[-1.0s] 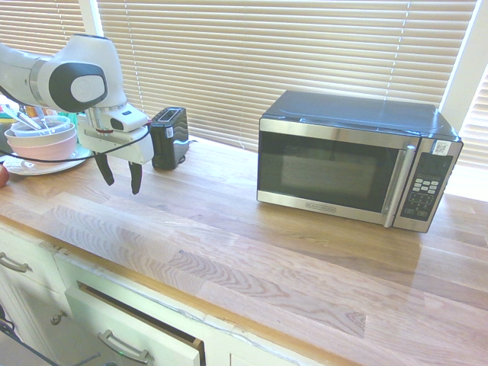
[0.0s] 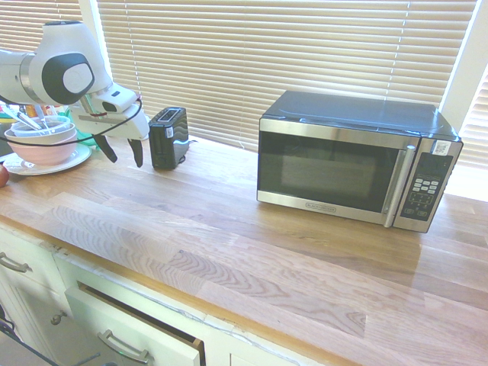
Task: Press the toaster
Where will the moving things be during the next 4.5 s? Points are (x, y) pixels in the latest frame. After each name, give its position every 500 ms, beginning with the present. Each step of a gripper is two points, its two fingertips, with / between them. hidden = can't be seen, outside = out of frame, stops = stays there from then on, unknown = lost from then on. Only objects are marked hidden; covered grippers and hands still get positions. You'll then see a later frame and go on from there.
gripper: (140, 164)/(116, 160) (142, 130)/(119, 127) (166, 121)/(144, 119) (166, 122)/(144, 120) (161, 120)/(138, 118) (154, 120)/(142, 119) (148, 122)/(144, 122) (150, 117)/(150, 117) (156, 121)/(156, 121) (155, 127)/(155, 127)

